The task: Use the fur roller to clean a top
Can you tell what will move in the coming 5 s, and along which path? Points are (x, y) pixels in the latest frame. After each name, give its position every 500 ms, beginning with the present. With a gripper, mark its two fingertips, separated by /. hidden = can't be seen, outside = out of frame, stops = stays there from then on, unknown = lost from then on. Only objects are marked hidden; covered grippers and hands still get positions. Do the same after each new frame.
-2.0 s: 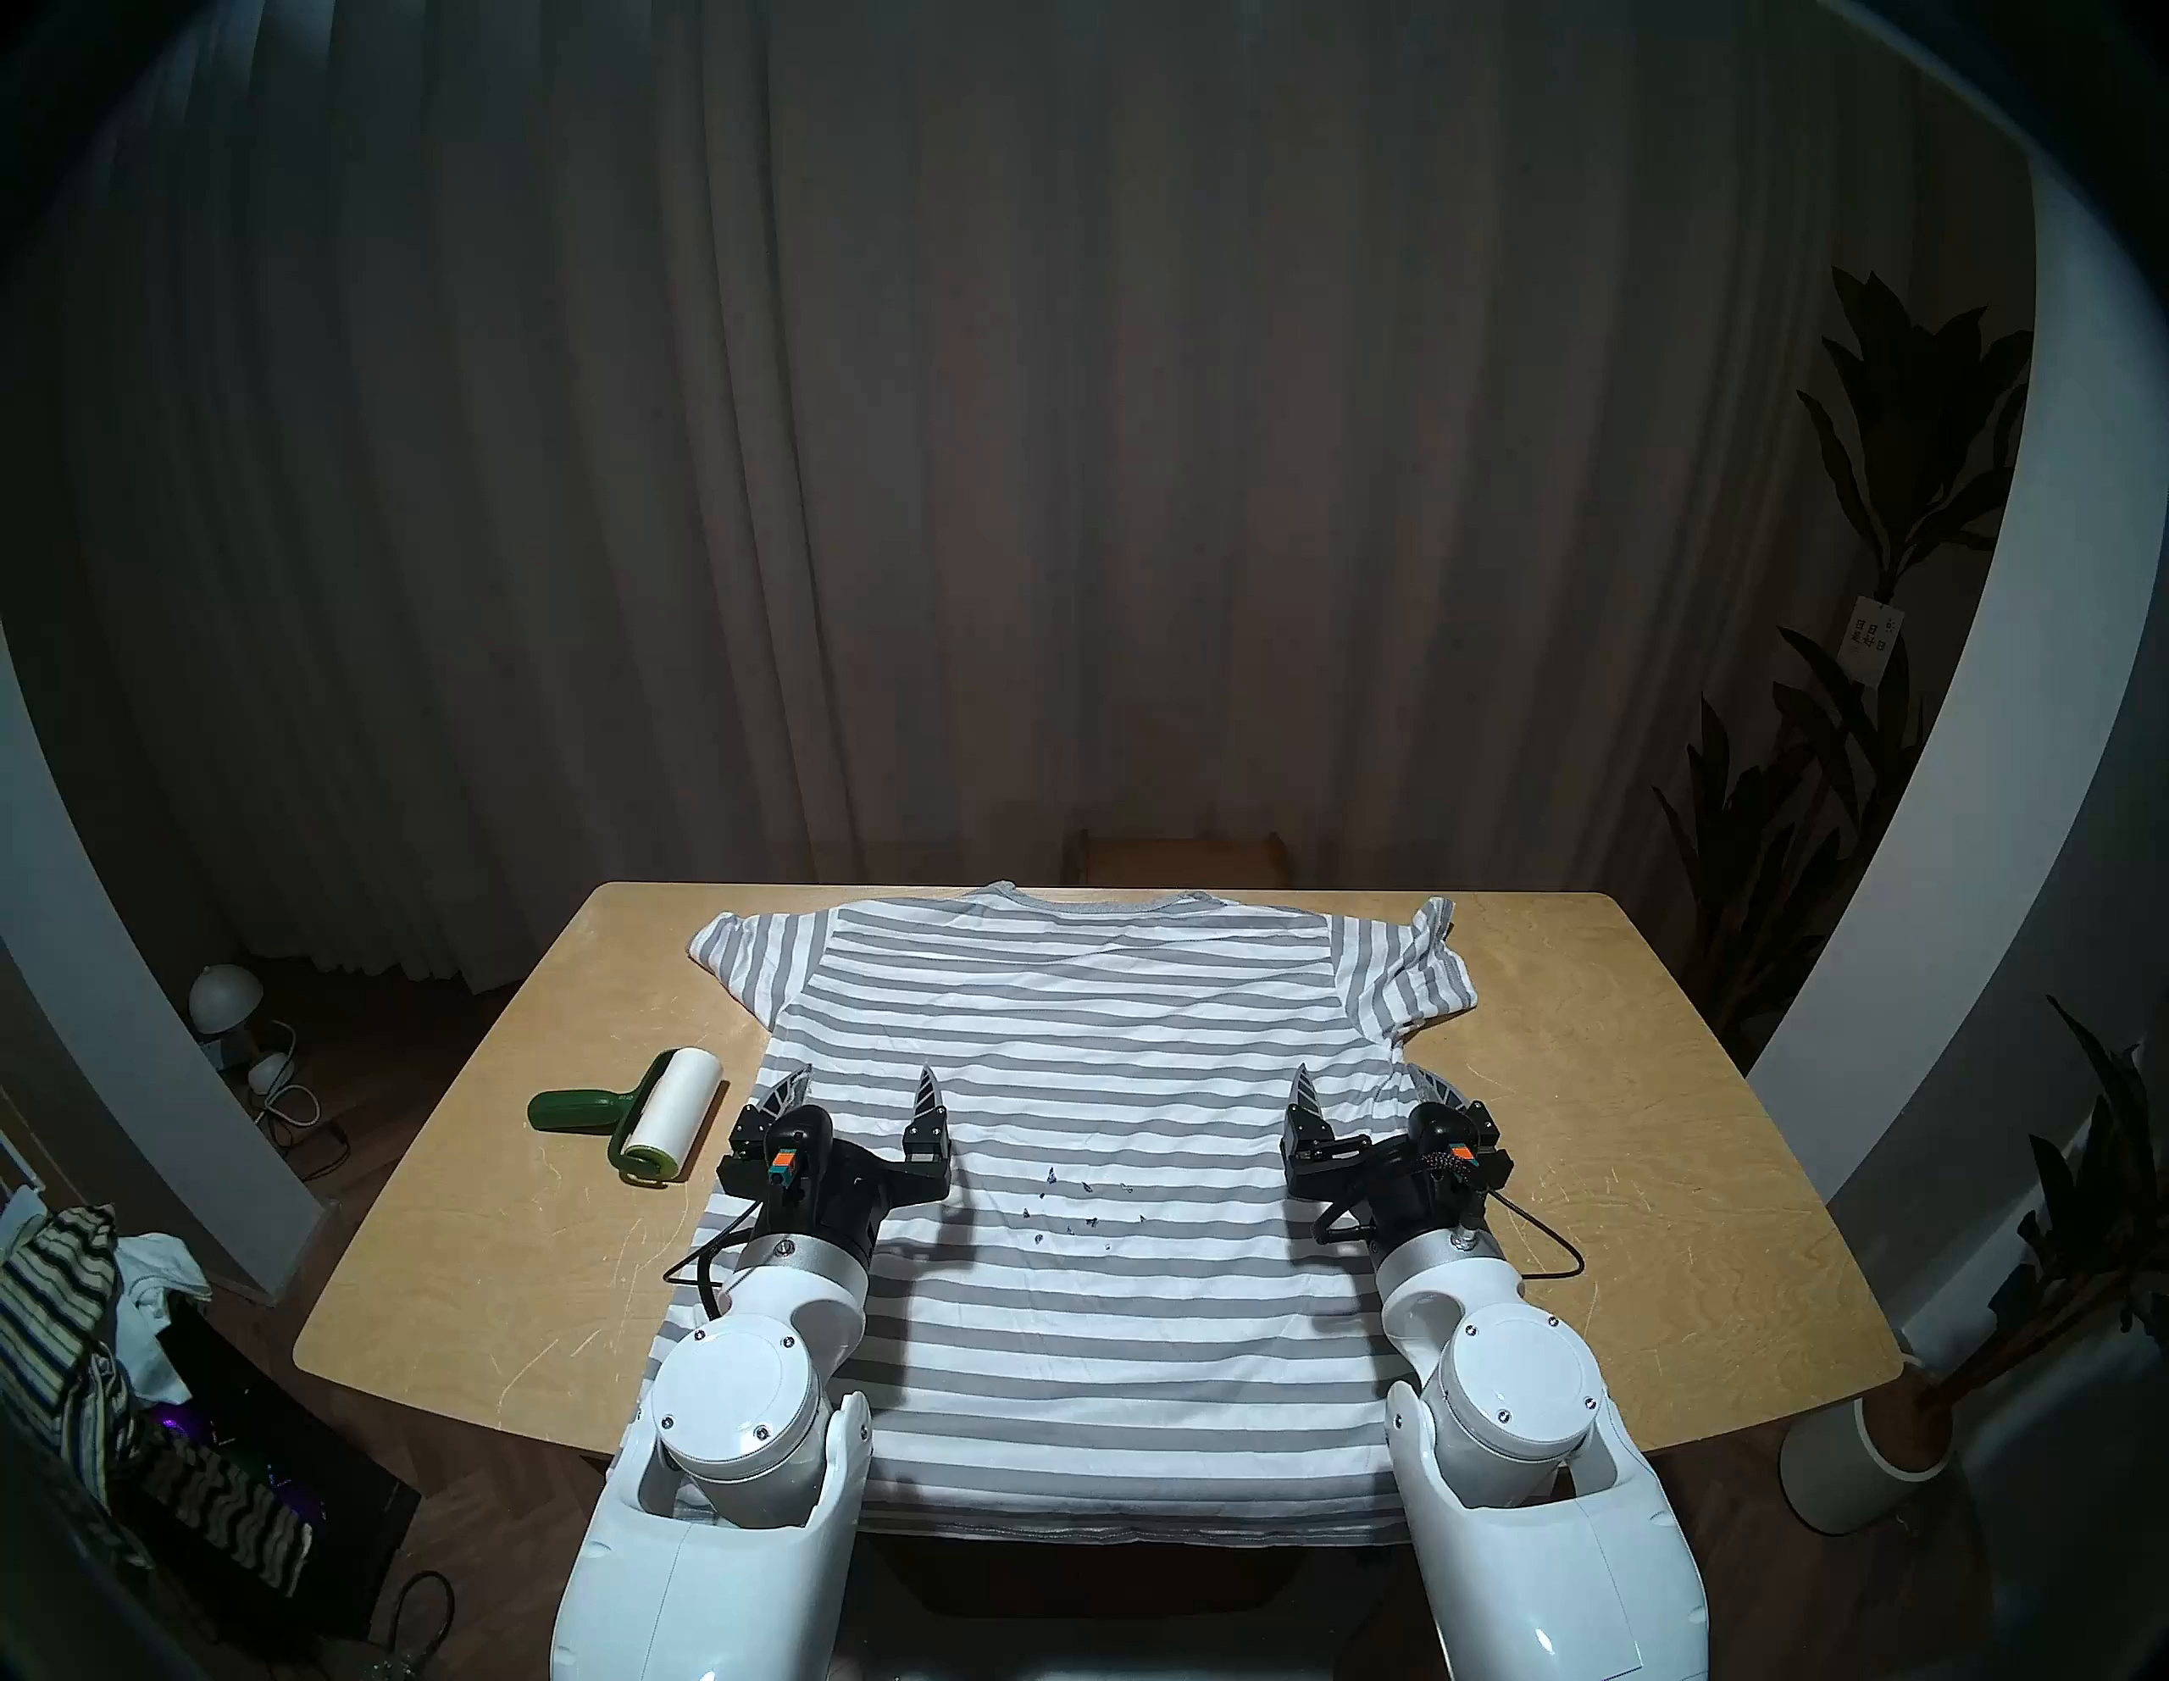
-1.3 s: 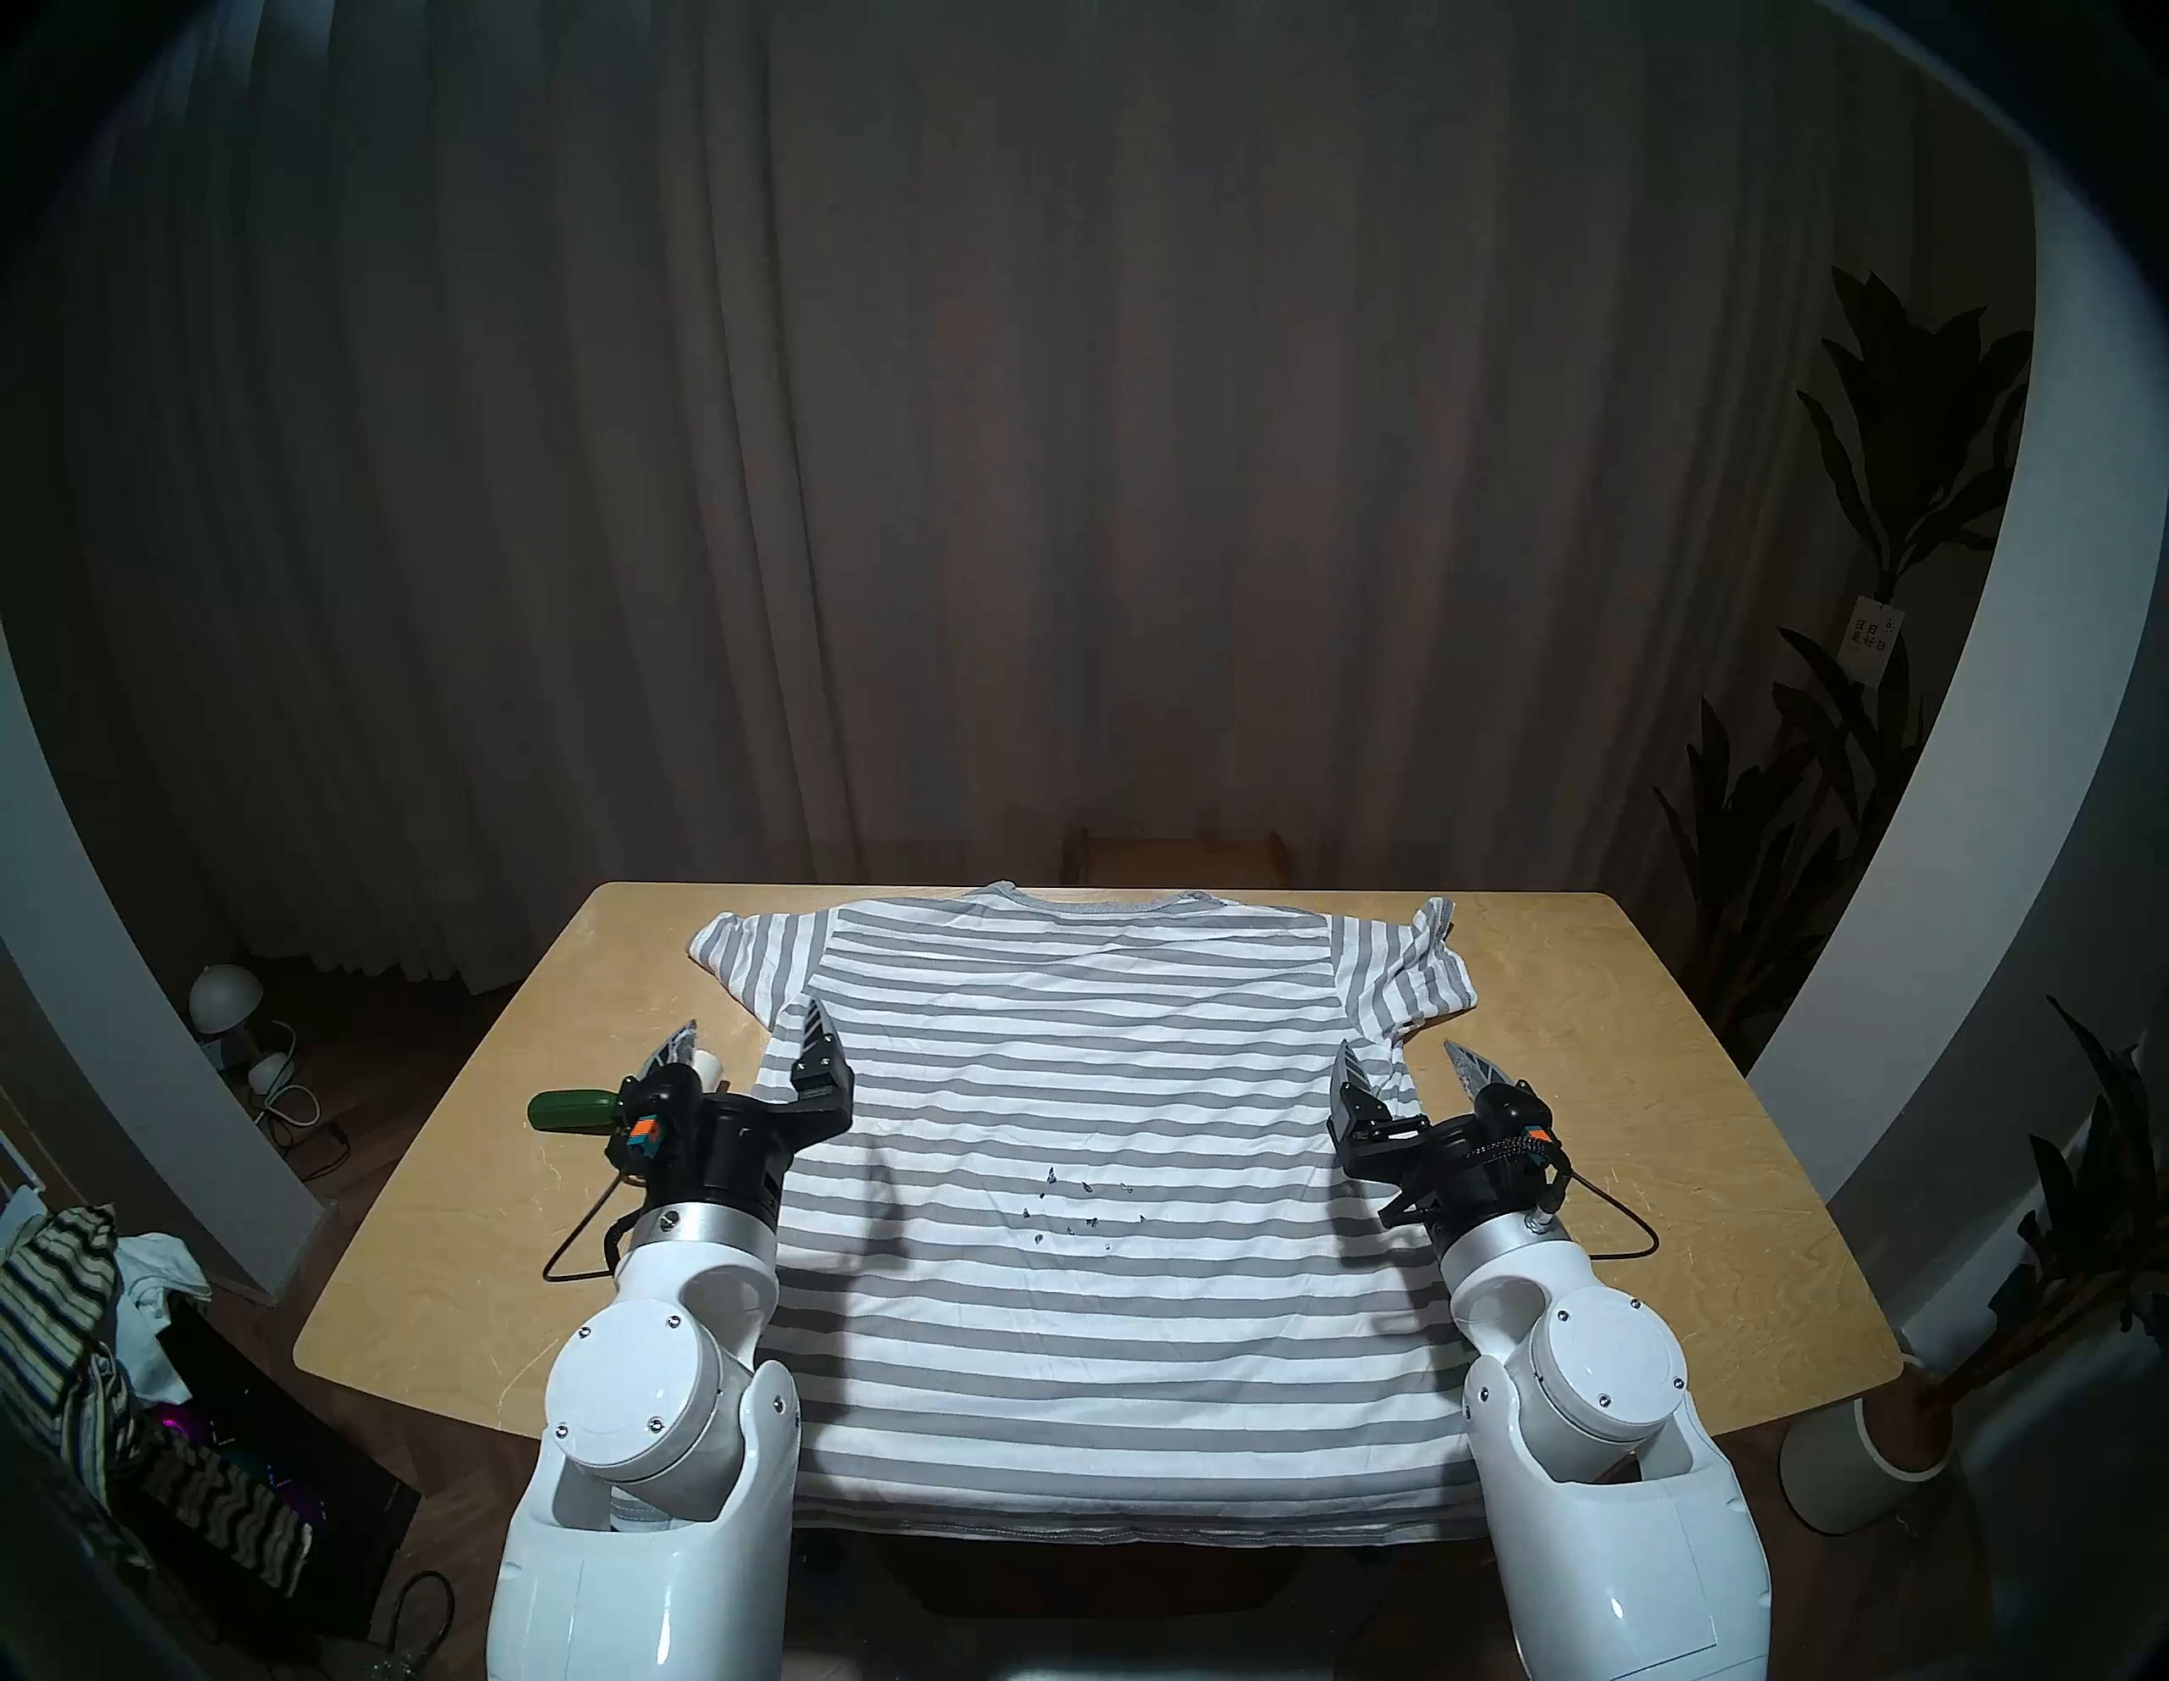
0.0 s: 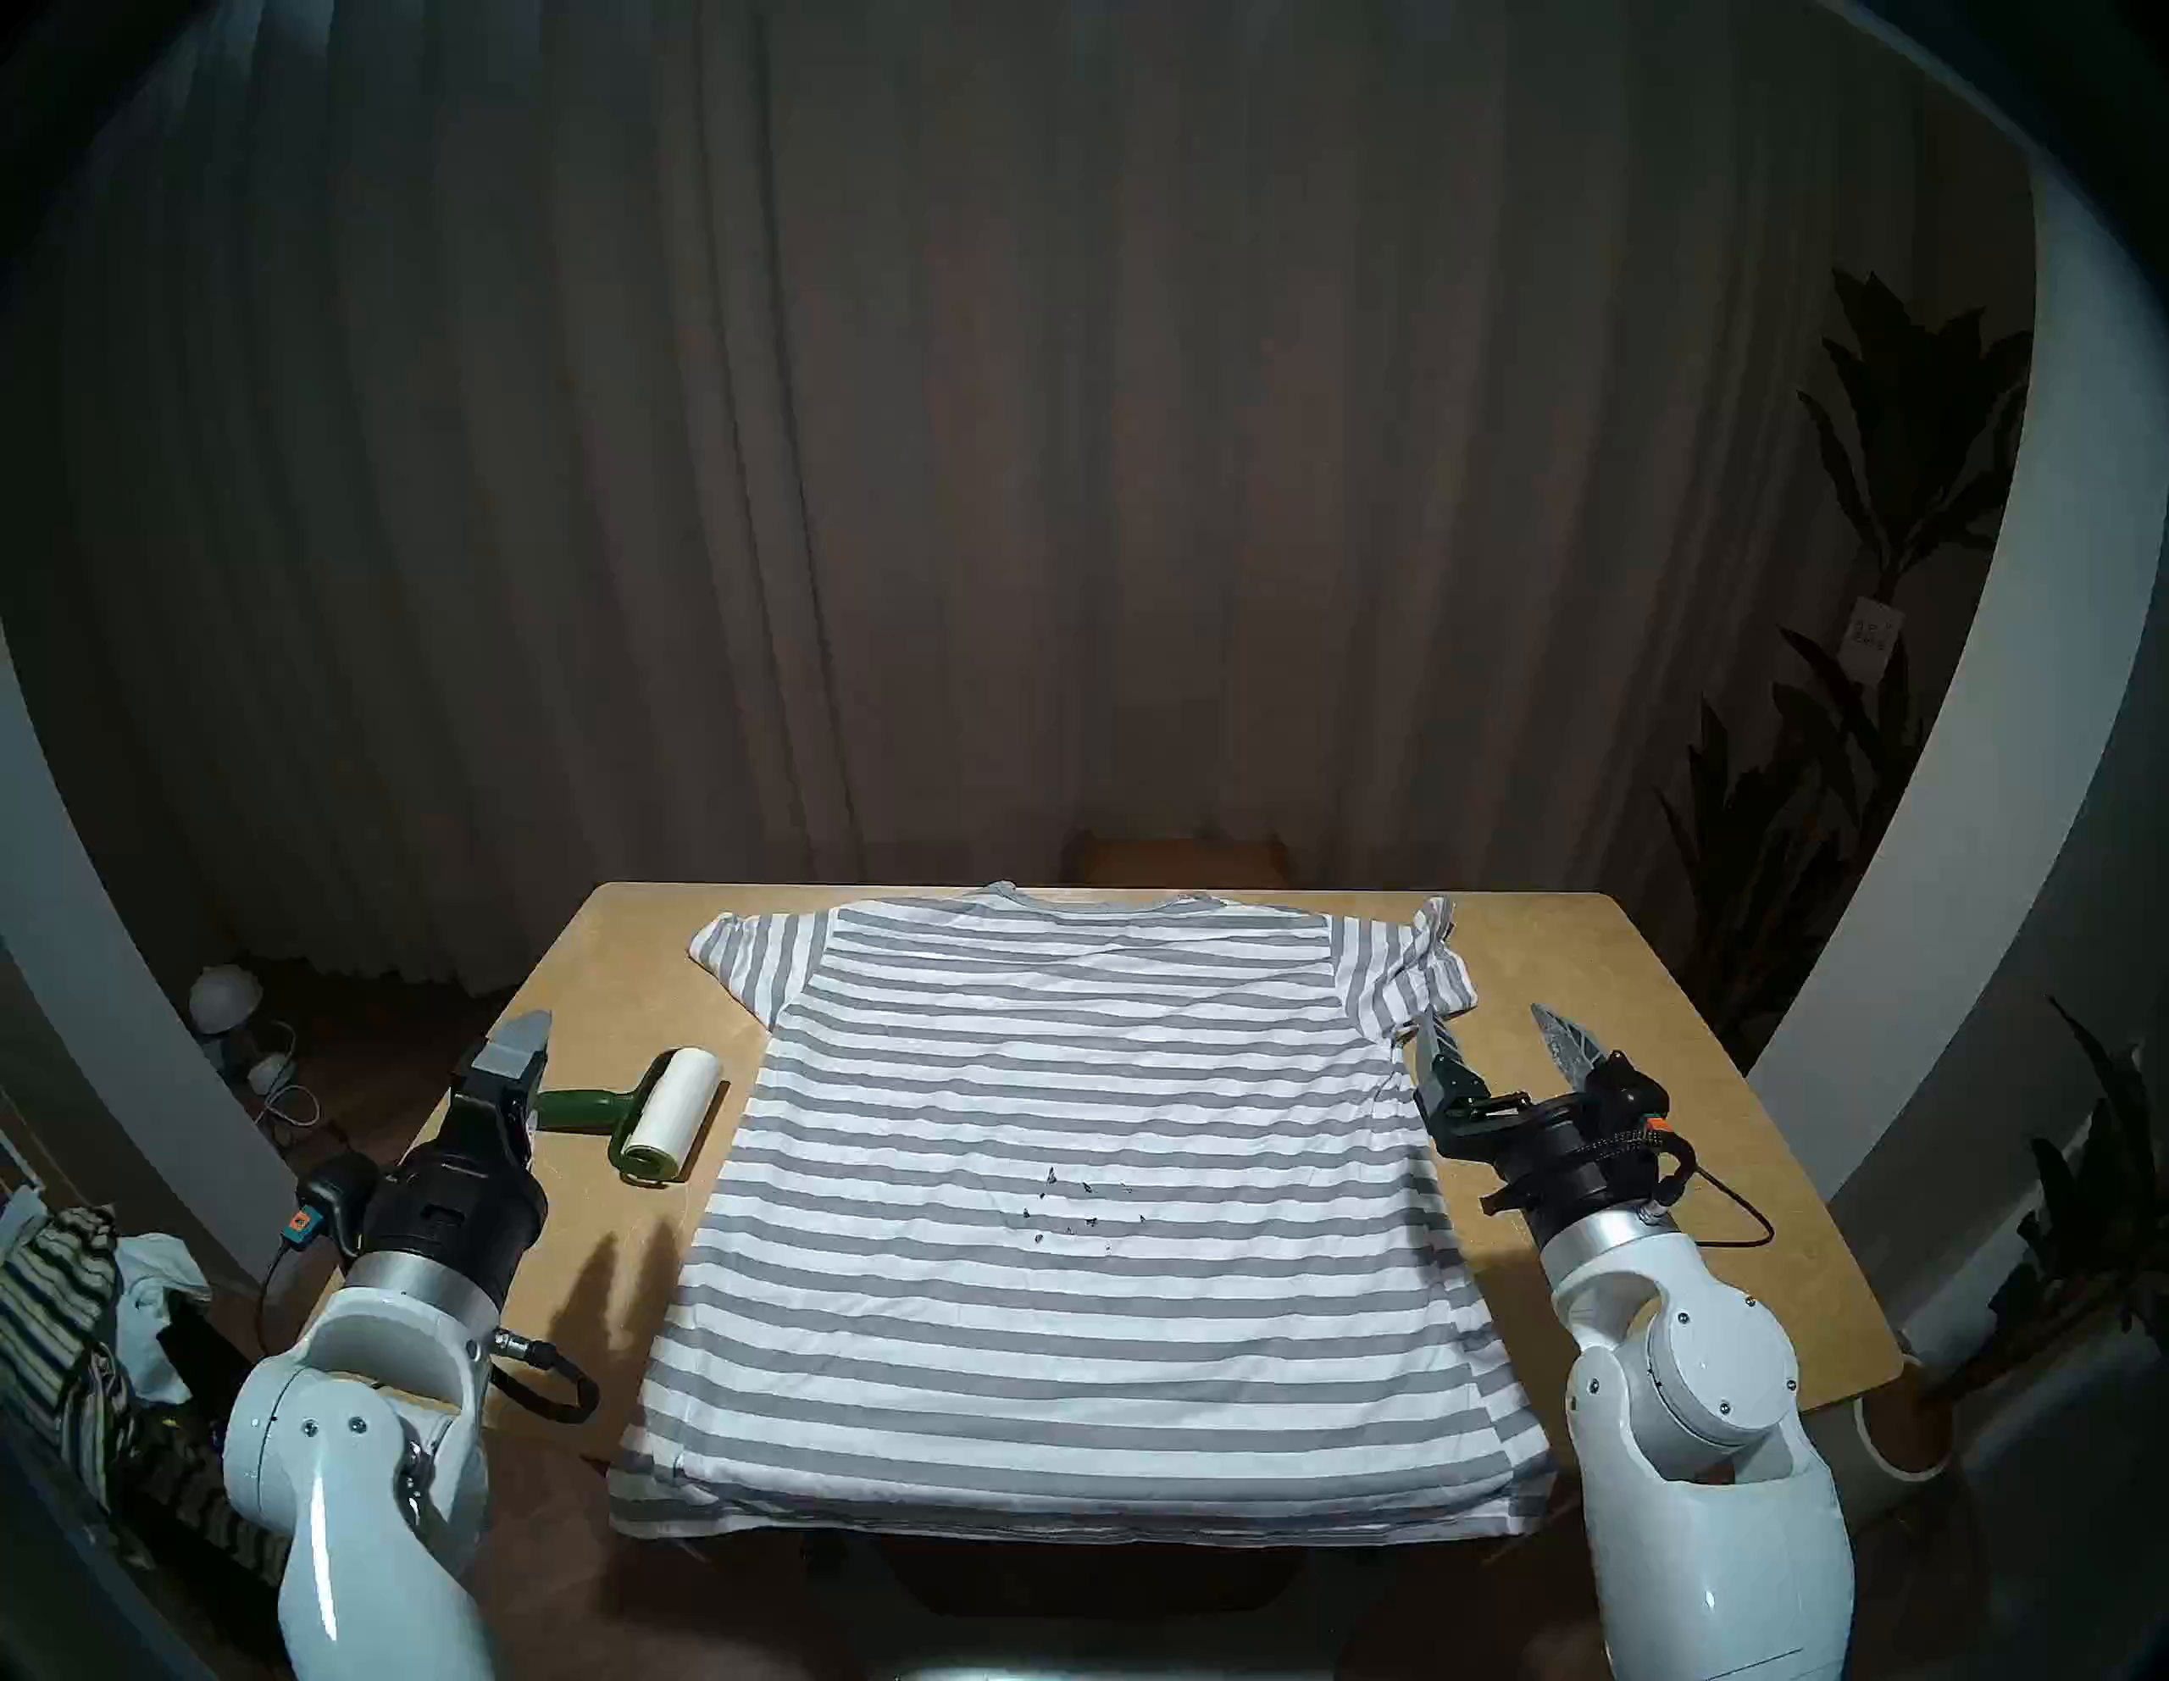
robot's left gripper: (535, 1110)/(549, 1020) (558, 1163)/(550, 1077) (573, 1160)/(563, 1072) (563, 1177)/(561, 1084) (600, 1165)/(600, 1076) (580, 1162)/(578, 1074) (588, 1145)/(587, 1059) (605, 1124)/(607, 1039) (609, 1117)/(611, 1034) (615, 1106)/(614, 1028) (626, 1091)/(627, 1021)
robot's right gripper: (1525, 1008)/(1427, 1008) (1552, 979)/(1446, 988) (1552, 998)/(1444, 1007) (1543, 1023)/(1440, 1033) (1546, 1019)/(1443, 1029) (1548, 1017)/(1445, 1024) (1539, 1014)/(1433, 1022) (1560, 1012)/(1451, 1019) (1572, 1001)/(1464, 1005) stops

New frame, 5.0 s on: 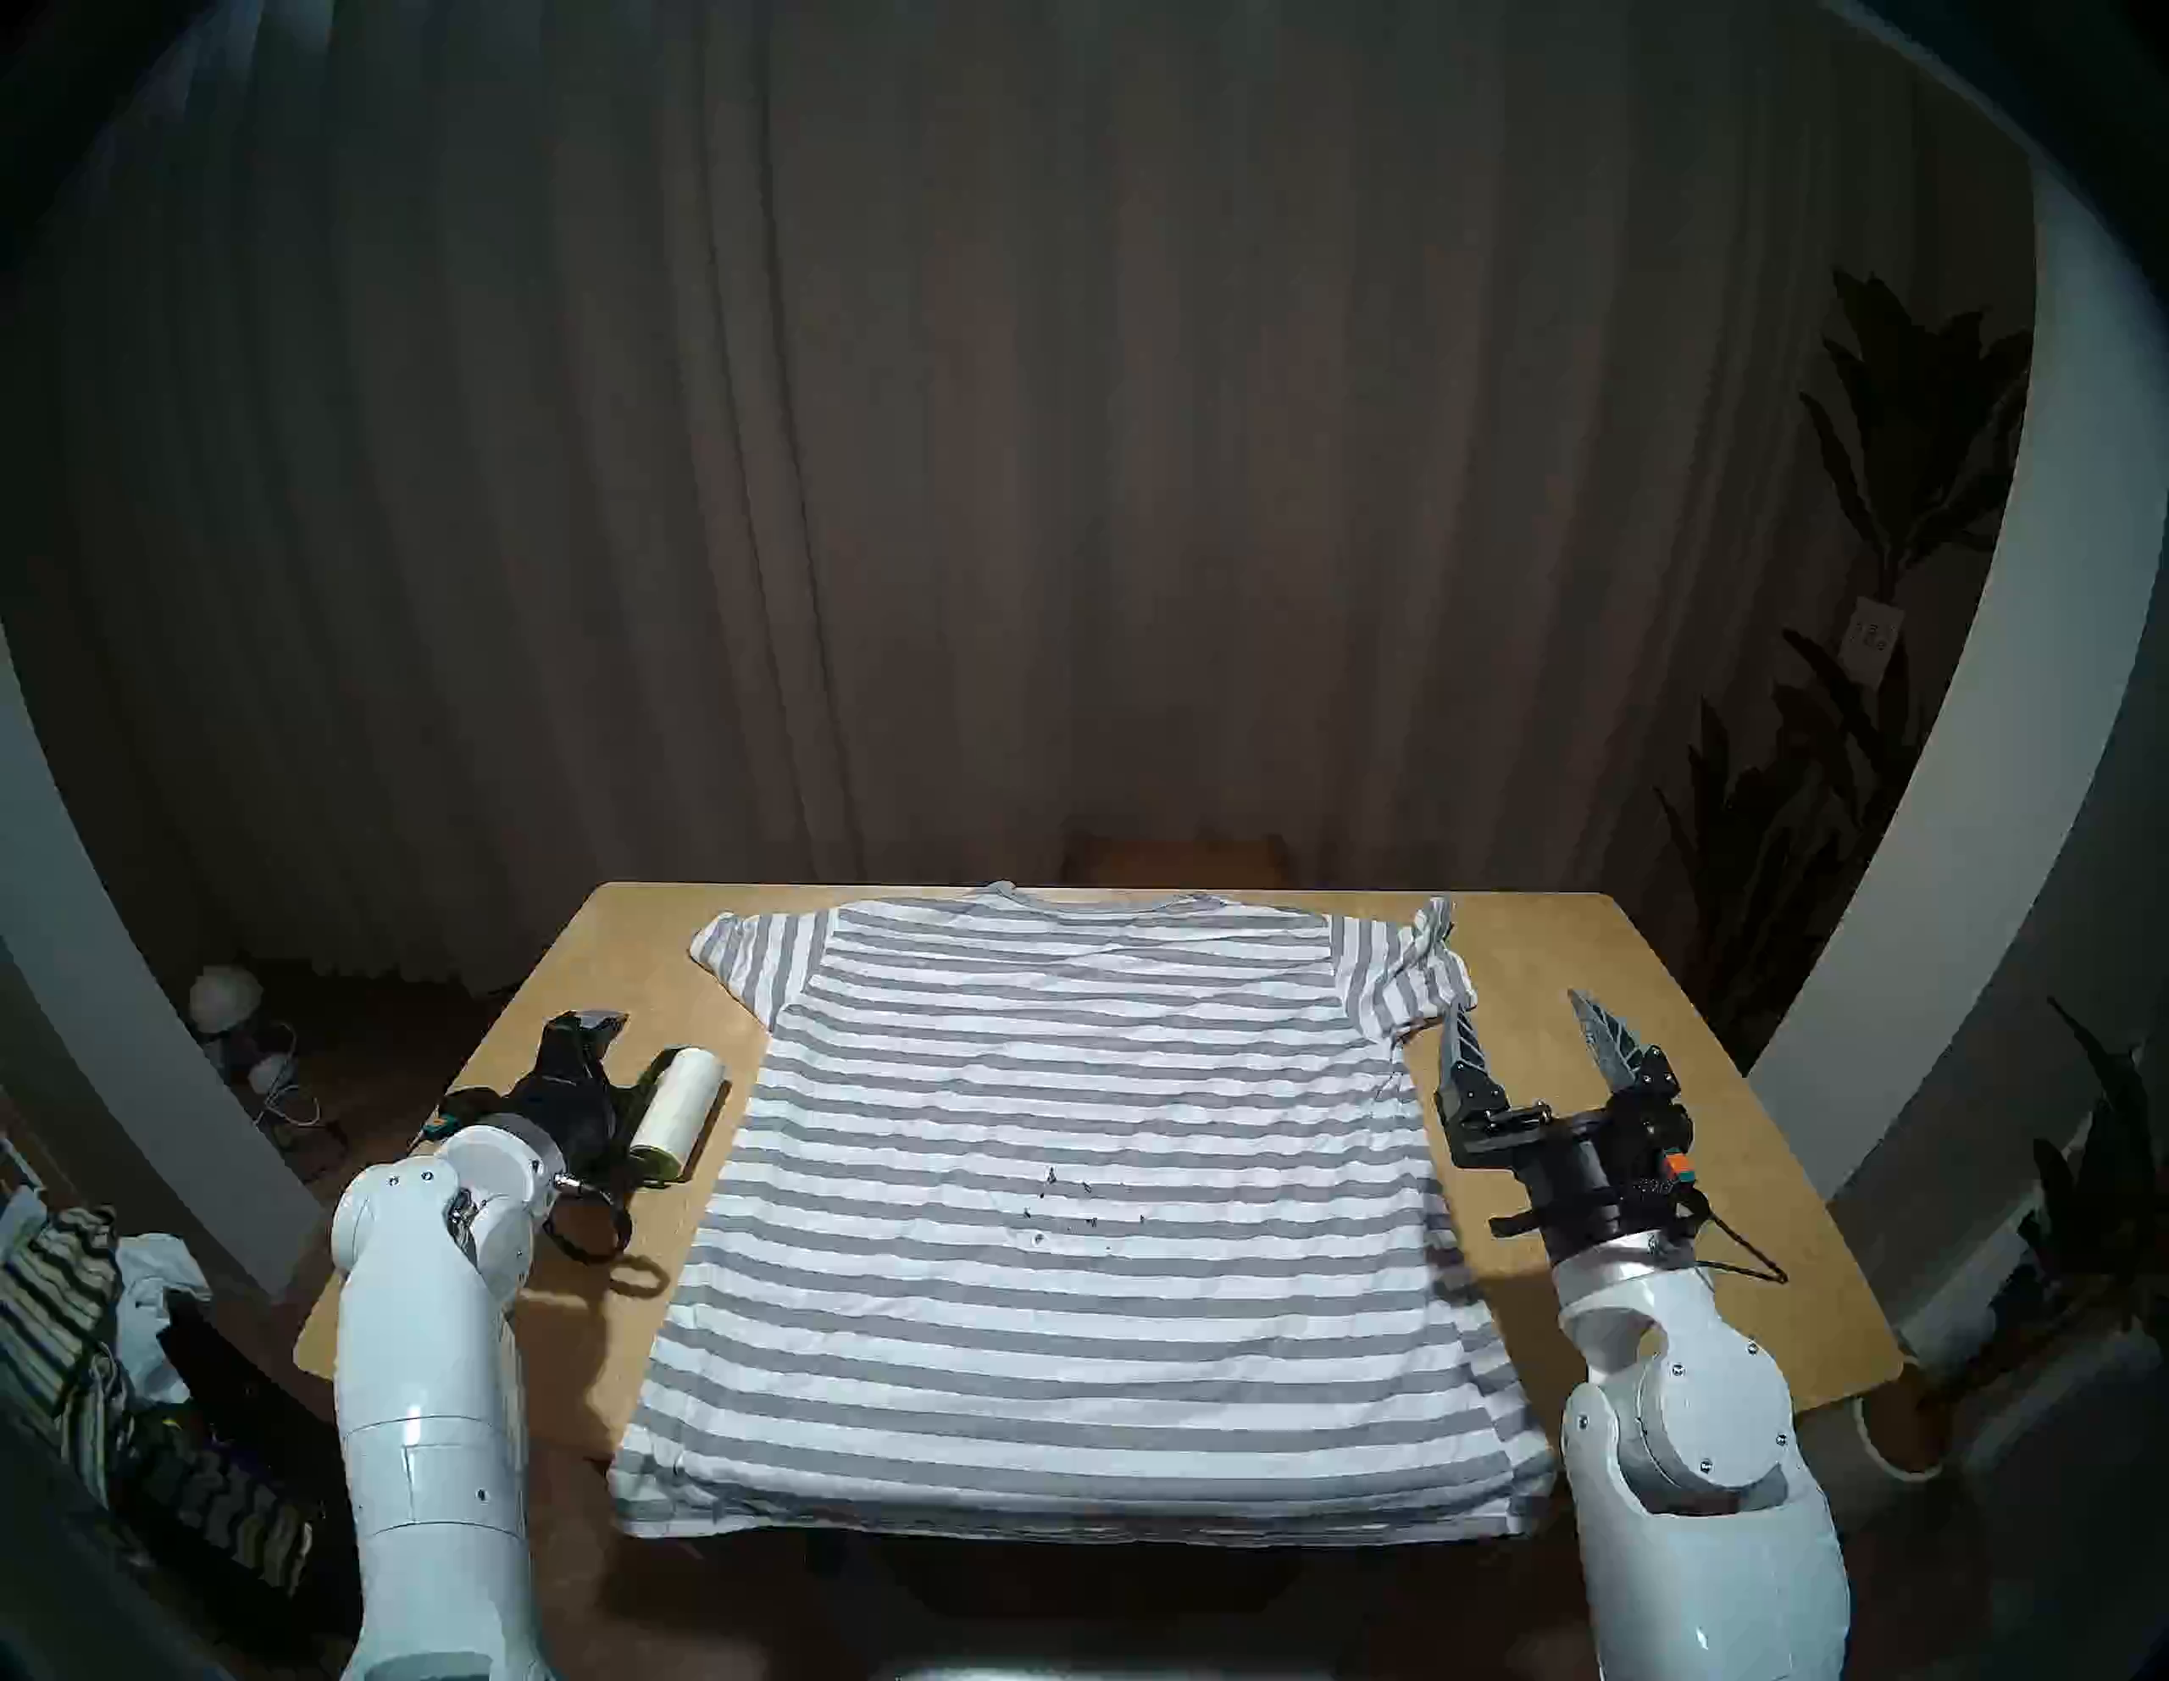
green-handled lint roller: (644, 1112) (641, 1105) (638, 1099) (632, 1098) (611, 1045) (609, 998) (665, 1019) (742, 1026) (832, 1043) (922, 1068) (986, 1122)
robot's left gripper: (626, 1091)/(627, 1021) (628, 1091)/(631, 1022) (630, 1071)/(631, 1043) (628, 1070)/(629, 1050) (617, 1011)/(616, 999) (614, 940)/(612, 929) (649, 974)/(651, 965) (749, 974)/(753, 966) (835, 993)/(842, 985) (935, 1010)/(943, 1003) (995, 1066)/(1004, 1058)
robot's right gripper: (1563, 992)/(1454, 998) (1562, 992)/(1454, 997) (1563, 985)/(1455, 990) (1576, 982)/(1468, 984) (1582, 997)/(1477, 997) (1561, 1022)/(1459, 1024) (1563, 1058)/(1458, 1076) (1527, 1091)/(1434, 1113) (1499, 1084)/(1411, 1110) (1501, 1082)/(1415, 1117) (1509, 1107)/(1422, 1148)

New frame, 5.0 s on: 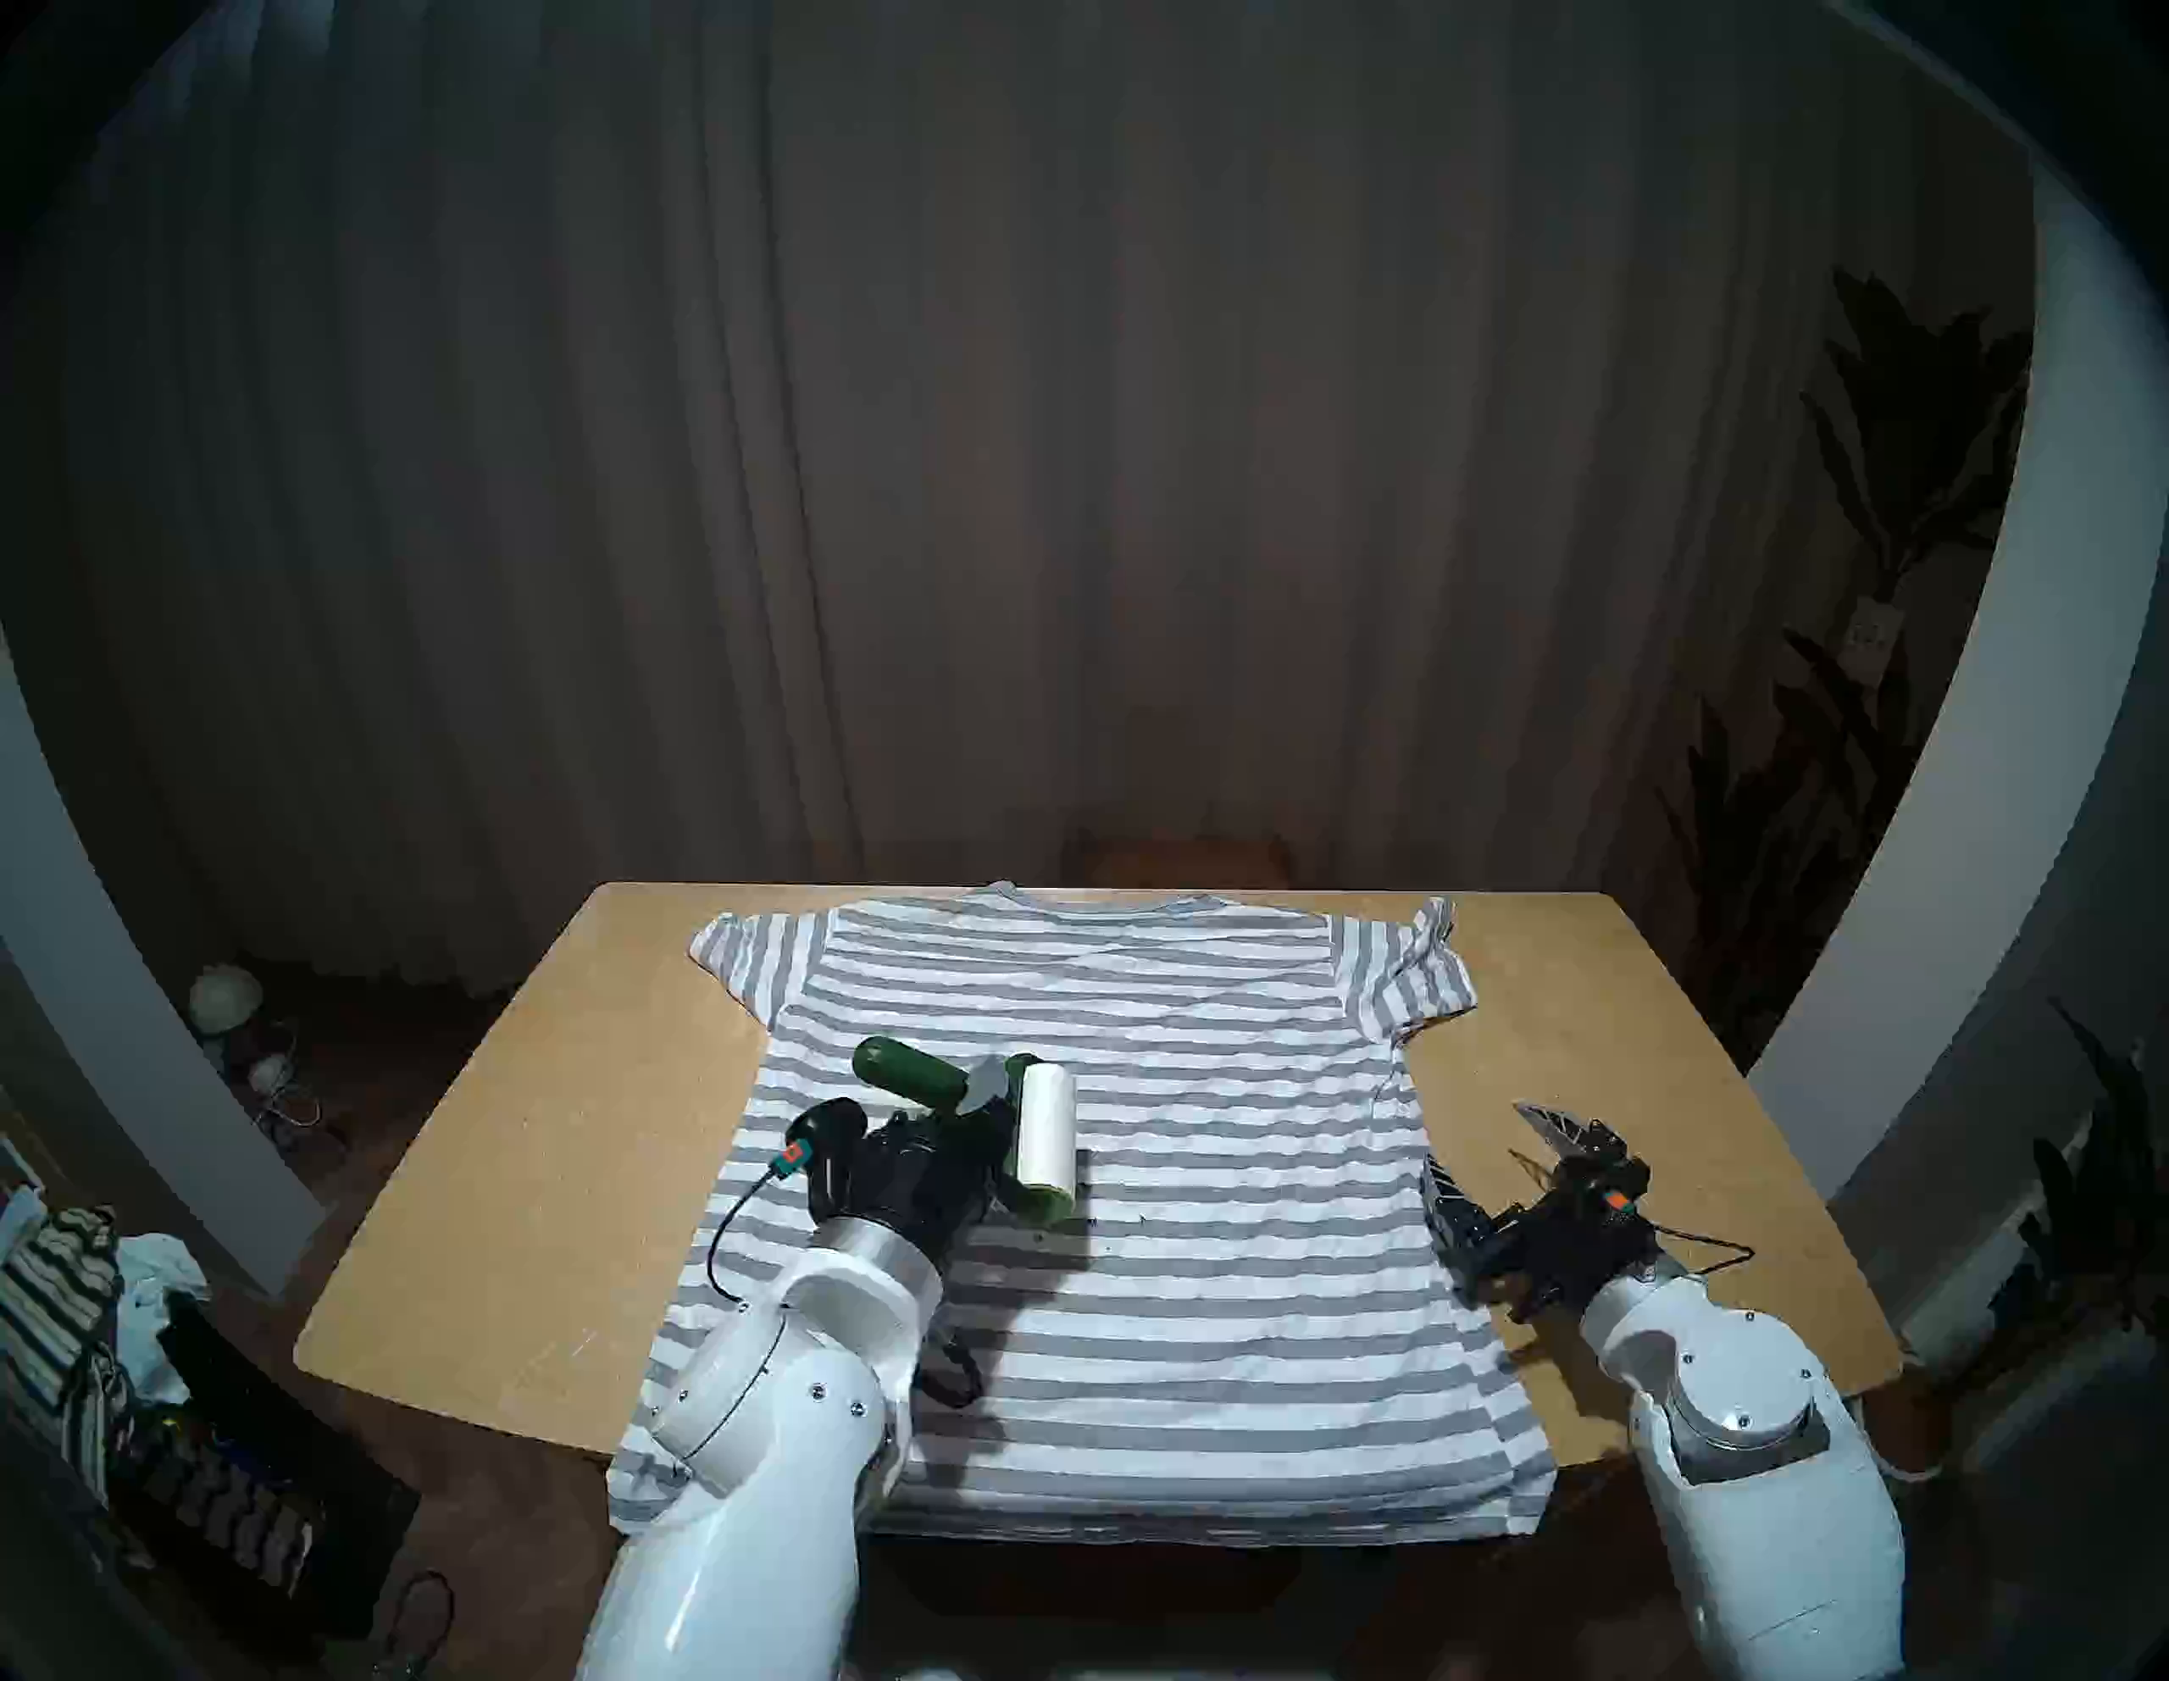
green-handled lint roller: (986, 1122) (1040, 1115) (1052, 1106) (1059, 1112) (1068, 1126) (1080, 1144) (1092, 1162) (1101, 1173) (1081, 1169) (1078, 1162) (1083, 1131)
robot's left gripper: (995, 1066)/(1004, 1058) (1046, 1060)/(1055, 1052) (1053, 1052)/(1062, 1043) (1056, 1057)/(1065, 1049) (1073, 1077)/(1083, 1069) (1093, 1094)/(1104, 1087) (1091, 1105)/(1103, 1099) (1100, 1115)/(1112, 1110) (1078, 1117)/(1089, 1110) (1077, 1108)/(1086, 1102) (1079, 1065)/(1087, 1059)
robot's right gripper: (1509, 1107)/(1422, 1148) (1501, 1088)/(1414, 1127) (1469, 1101)/(1386, 1152) (1465, 1115)/(1383, 1168) stops

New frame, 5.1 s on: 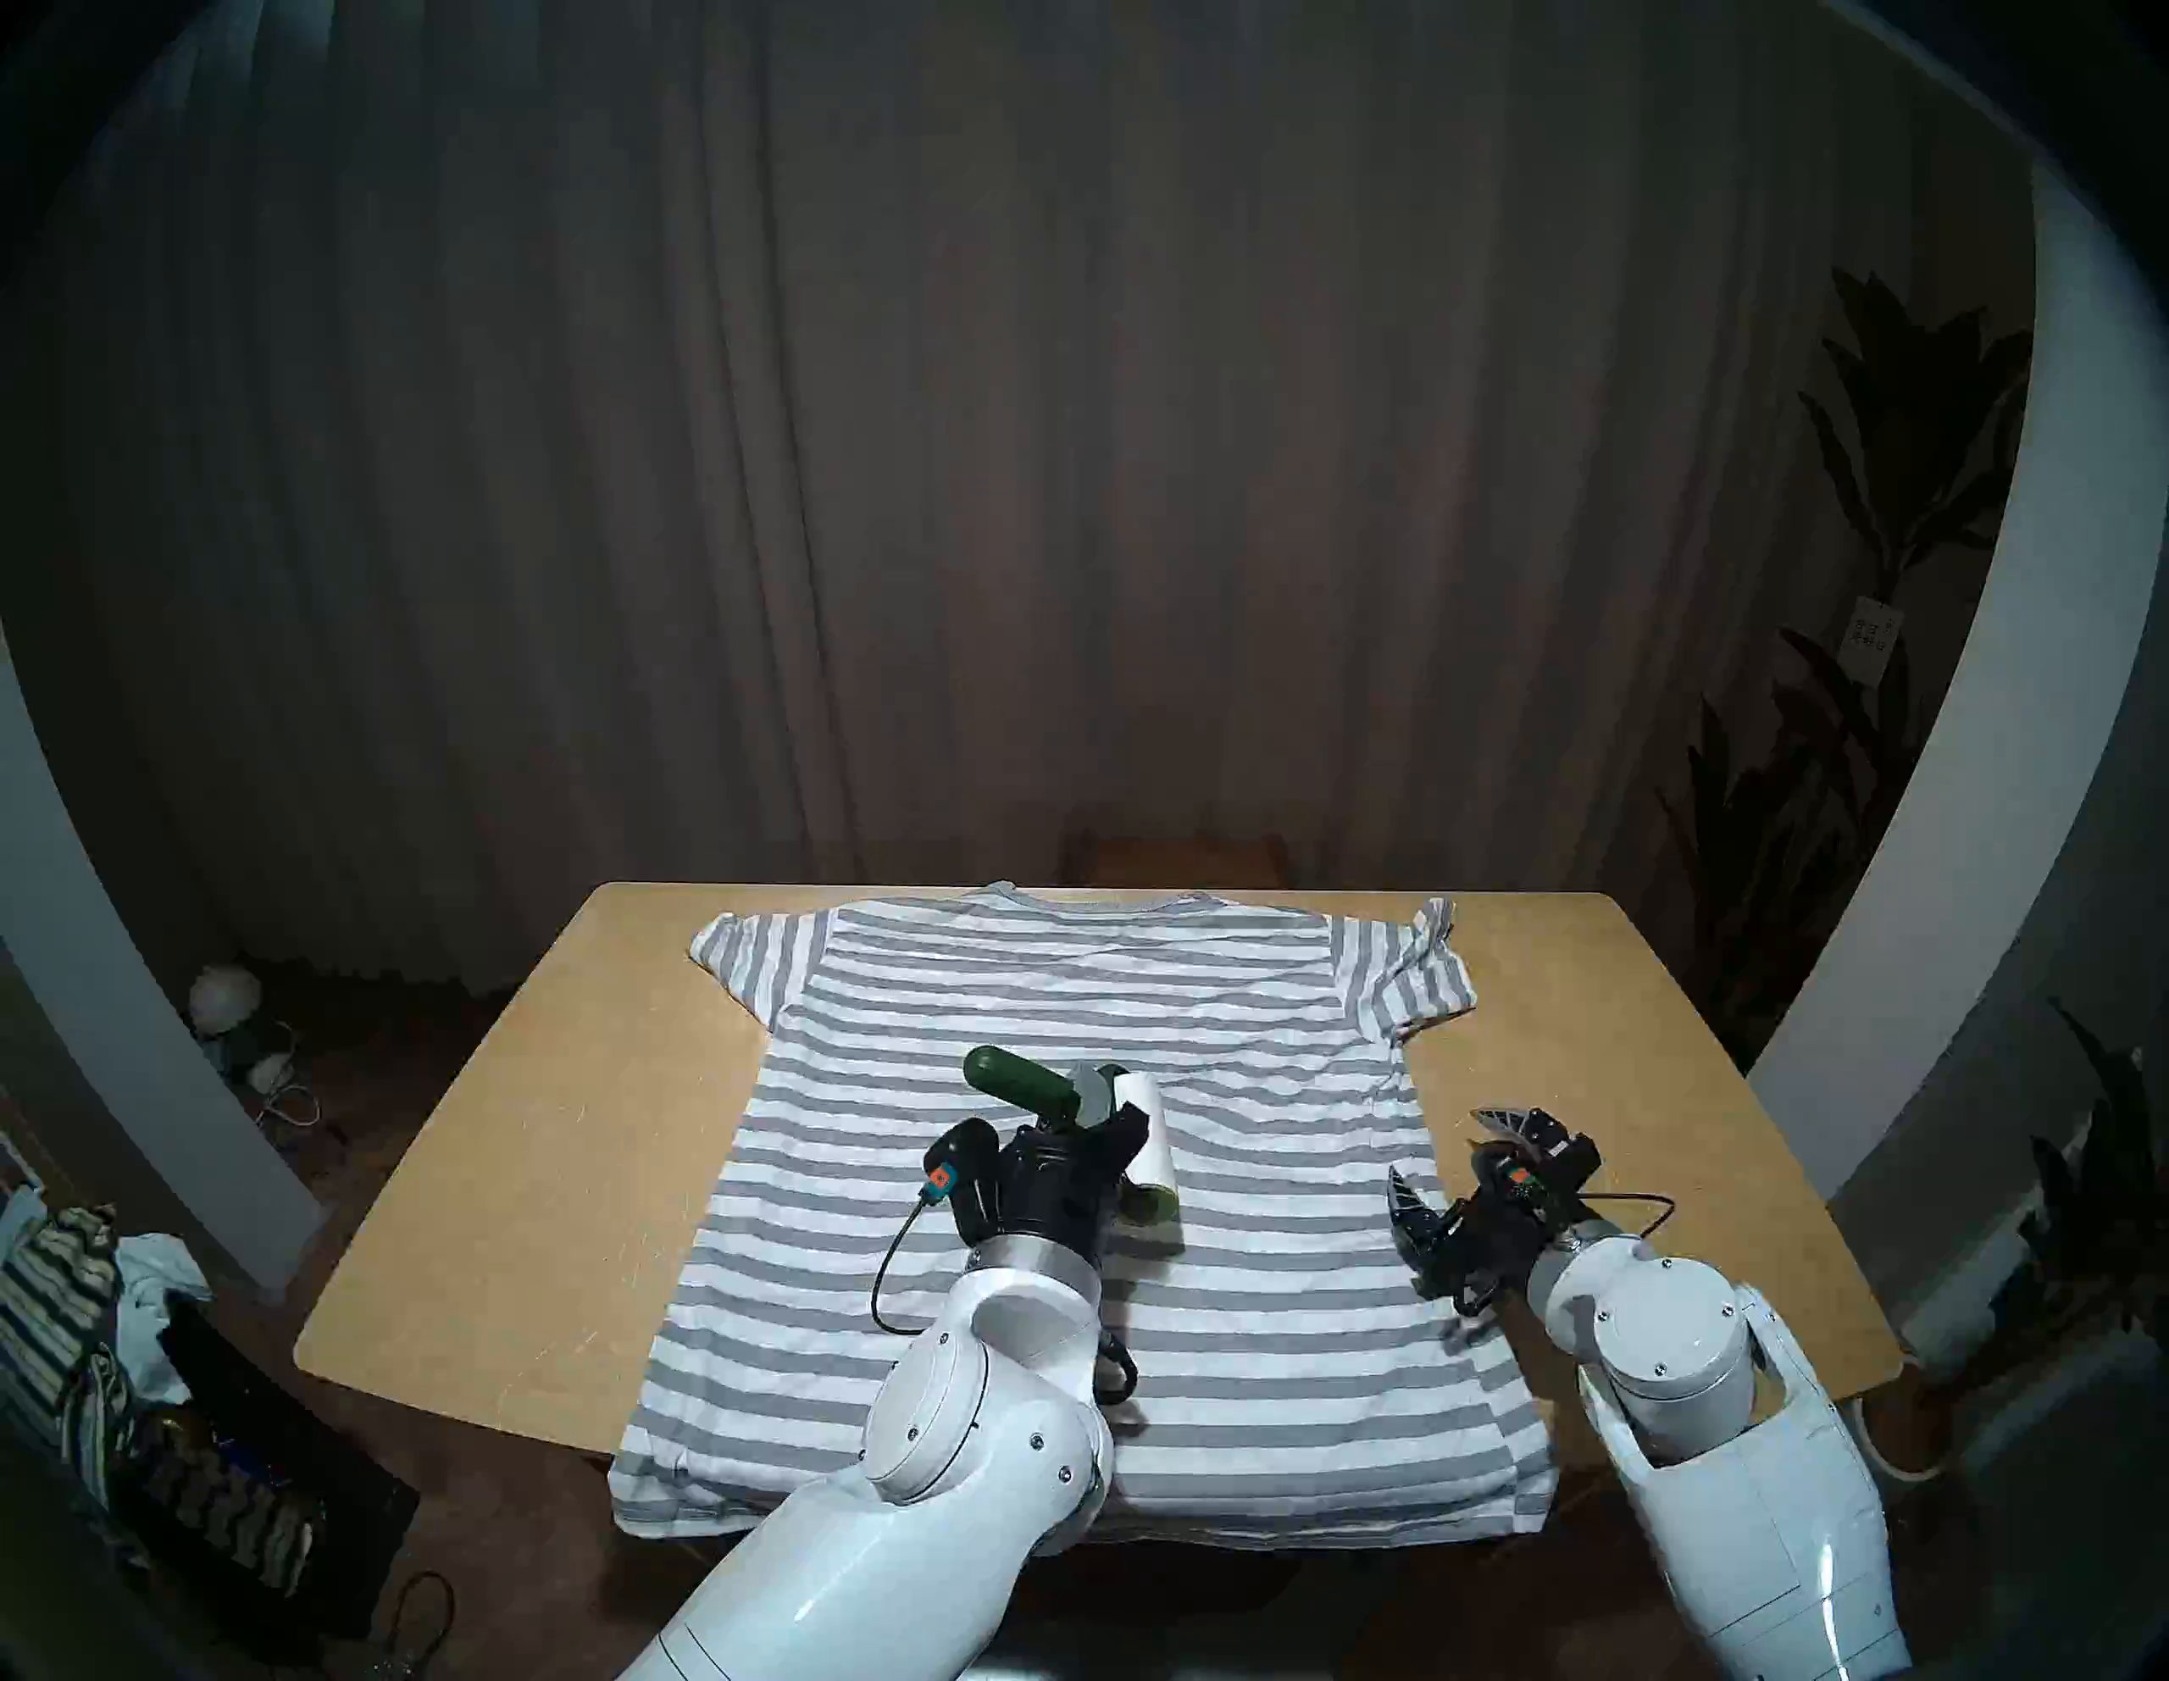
green-handled lint roller: (1084, 1125) (1084, 1166) (1106, 1168) (1097, 1165) (1068, 1159) (1040, 1152) (1003, 1146) (952, 1146) (906, 1144) (833, 1135) (802, 1132)
robot's left gripper: (1086, 1075)/(1095, 1068) (1082, 1112)/(1091, 1106) (1107, 1113)/(1115, 1107) (1087, 1108)/(1097, 1103) (1070, 1115)/(1081, 1111) (1042, 1116)/(1053, 1114) (1011, 1116)/(1022, 1113) (961, 1112)/(973, 1109) (921, 1110)/(932, 1107) (834, 1098)/(845, 1095) (819, 1098)/(830, 1095)

